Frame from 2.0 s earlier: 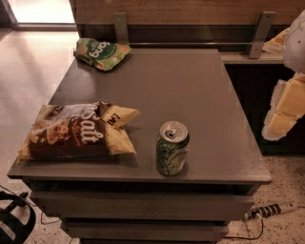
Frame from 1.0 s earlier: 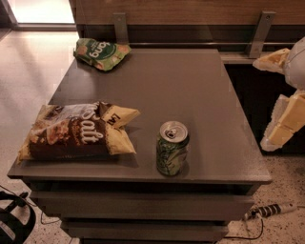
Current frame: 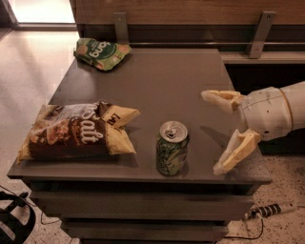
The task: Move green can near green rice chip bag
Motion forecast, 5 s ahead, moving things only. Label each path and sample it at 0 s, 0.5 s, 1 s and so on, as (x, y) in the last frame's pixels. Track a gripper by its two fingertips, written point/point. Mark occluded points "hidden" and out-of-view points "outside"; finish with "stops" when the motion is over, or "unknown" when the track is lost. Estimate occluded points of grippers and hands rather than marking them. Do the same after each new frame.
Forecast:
green soda can: (173, 148) (173, 148) (173, 148) (172, 147) (171, 145) (170, 144) (170, 144) (178, 111) (184, 71) (180, 44) (173, 31)
robot gripper: (203, 94)/(216, 172) (183, 100)/(198, 178) (173, 108)/(186, 177) (169, 116)/(177, 171) (169, 123)/(171, 163) (169, 128)/(167, 157) (169, 128)/(167, 157) (177, 95)/(174, 122) (184, 56)/(180, 79) (180, 30)/(174, 50) (173, 19)/(166, 37)

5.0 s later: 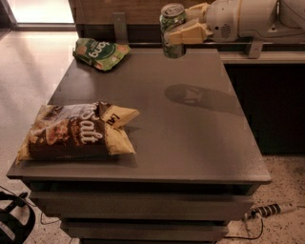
green soda can: (173, 31) (167, 35) (163, 35) (156, 39) (153, 42) (152, 45) (150, 48) (146, 54) (143, 55) stops
robot gripper: (173, 19)/(166, 37) (166, 24)/(160, 41) (163, 25)/(156, 41) (156, 29)/(149, 43) (152, 33)/(146, 46) (150, 36)/(144, 48) (148, 40)/(142, 51) (144, 46)/(137, 56) (142, 47)/(135, 57) stops

